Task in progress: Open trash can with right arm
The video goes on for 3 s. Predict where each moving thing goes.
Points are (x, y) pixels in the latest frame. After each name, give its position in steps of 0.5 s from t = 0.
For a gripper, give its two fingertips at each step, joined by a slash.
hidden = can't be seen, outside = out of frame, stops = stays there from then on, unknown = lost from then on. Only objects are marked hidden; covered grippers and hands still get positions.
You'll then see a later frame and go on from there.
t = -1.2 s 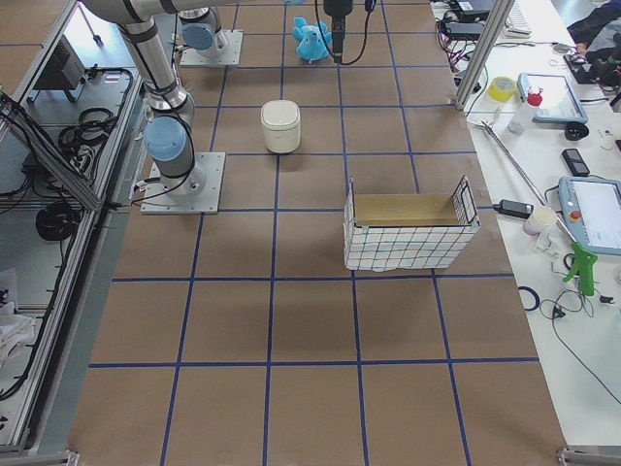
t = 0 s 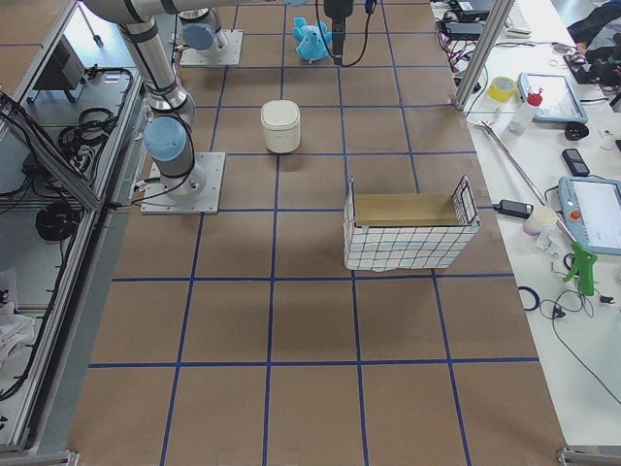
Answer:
black gripper: (338, 64)/(338, 63) (319, 88)/(319, 86) (303, 102)/(303, 100) (286, 115)/(286, 113) (292, 108)/(292, 106) (308, 92)/(308, 90) (324, 76)/(324, 74)

